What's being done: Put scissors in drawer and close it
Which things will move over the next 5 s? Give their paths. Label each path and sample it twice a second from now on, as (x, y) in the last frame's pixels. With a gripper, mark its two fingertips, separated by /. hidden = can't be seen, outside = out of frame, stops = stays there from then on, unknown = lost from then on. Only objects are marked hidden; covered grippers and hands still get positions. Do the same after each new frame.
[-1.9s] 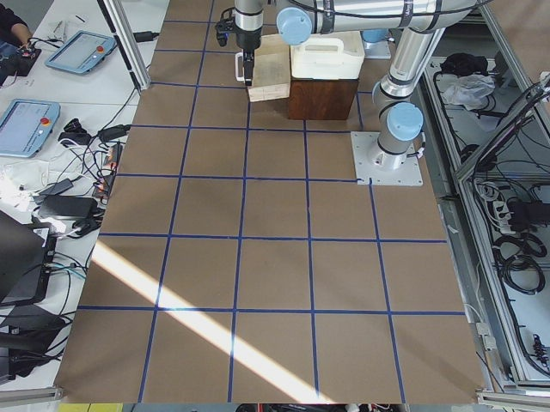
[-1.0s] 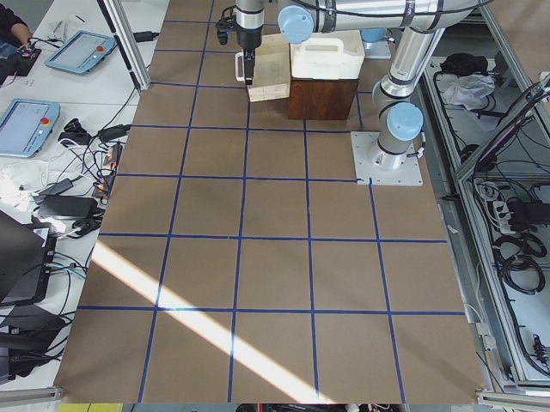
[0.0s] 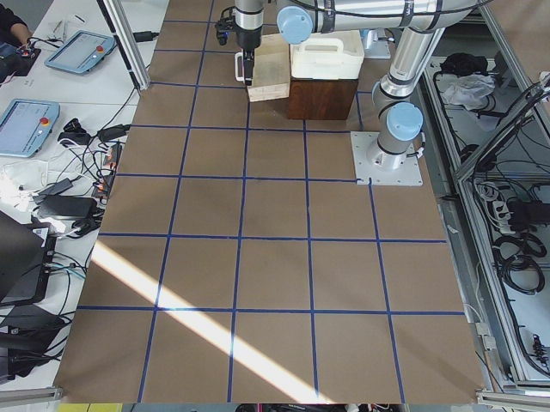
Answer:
robot's right gripper: outside (255, 3)/(239, 1) (248, 6)/(234, 4) (250, 8)/(234, 8) (250, 10)/(235, 9) (249, 9)/(240, 9) (246, 8)/(242, 8) outside outside outside (261, 26)/(254, 25)

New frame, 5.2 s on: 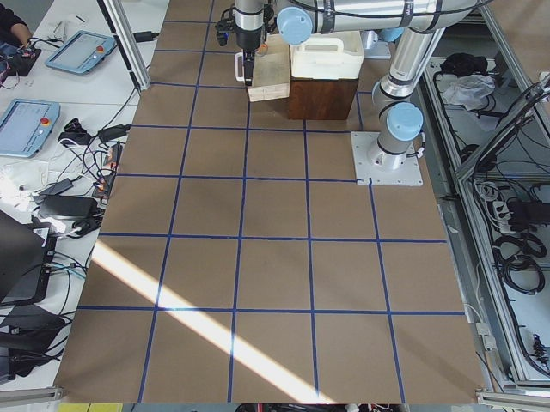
orange-handled scissors: (259, 43) (260, 54) (261, 64) (261, 69) (261, 71) stops
robot's right gripper: (264, 39)/(258, 38) (264, 54)/(258, 54) (264, 61)/(258, 61) (265, 65)/(258, 65) (264, 68)/(258, 68) (264, 69)/(258, 69) (265, 68)/(259, 68) (265, 69)/(259, 69) (268, 68)/(256, 69) (271, 60)/(250, 60) (265, 22)/(244, 19)

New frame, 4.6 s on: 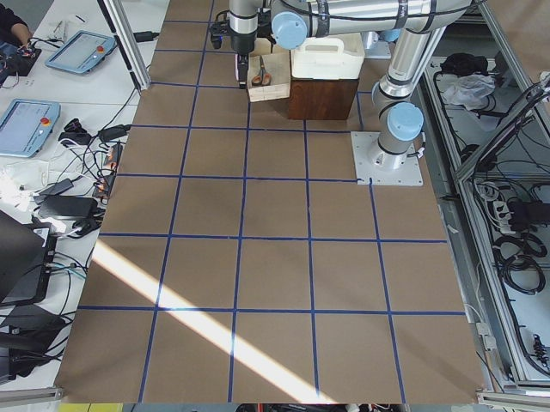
robot's left gripper: (243, 90)/(243, 73) (239, 85)/(238, 67) (225, 78)/(224, 61) (216, 81)/(216, 65) (217, 86)/(216, 72) (225, 90)/(225, 77) (232, 90)/(231, 77) (237, 89)/(236, 76) (239, 87)/(238, 73) (242, 84)/(240, 71) (245, 83)/(243, 70)
robot's right gripper: (270, 53)/(249, 52) (262, 9)/(242, 5) outside outside outside stops

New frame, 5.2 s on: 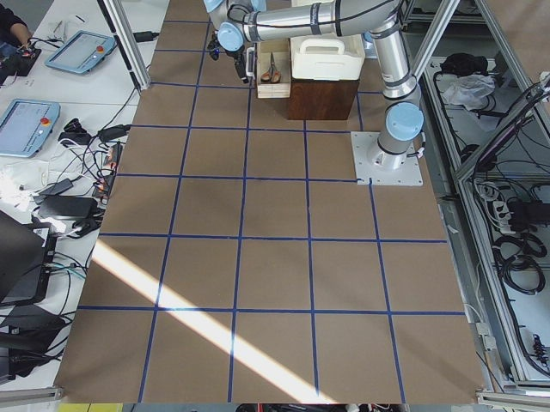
orange-handled scissors: (272, 70) (275, 70) (278, 70) (281, 70) (282, 70) (284, 70) (288, 70) (290, 70) hidden hidden hidden
wooden drawer with white handle: (278, 66) (282, 65) (285, 65) (288, 65) (290, 65) (292, 65) (296, 65) (300, 65) (304, 65) (307, 65) (309, 65)
robot's left gripper: (247, 83)/(245, 69) (250, 82)/(249, 69) (255, 81)/(253, 69) (259, 80)/(256, 68) (258, 80)/(256, 68) (259, 79)/(256, 67) (265, 79)/(263, 67) (270, 79)/(268, 68) (275, 78)/(273, 67) (279, 79)/(276, 69) (280, 79)/(278, 69)

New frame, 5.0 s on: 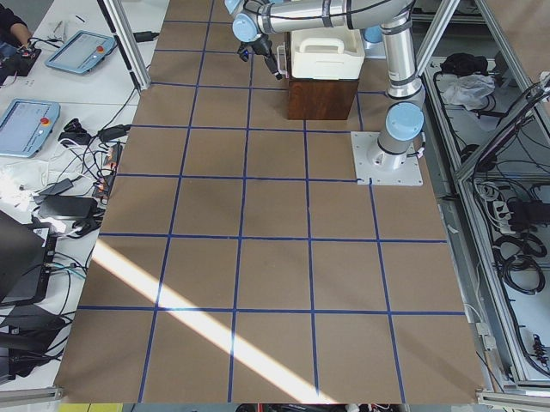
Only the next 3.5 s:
robot's left gripper: (281, 79)/(278, 69) (277, 78)/(275, 68) (250, 75)/(246, 62) (221, 76)/(221, 59) (216, 79)/(217, 61) (231, 84)/(231, 66) (236, 87)/(236, 70) (238, 87)/(238, 68)

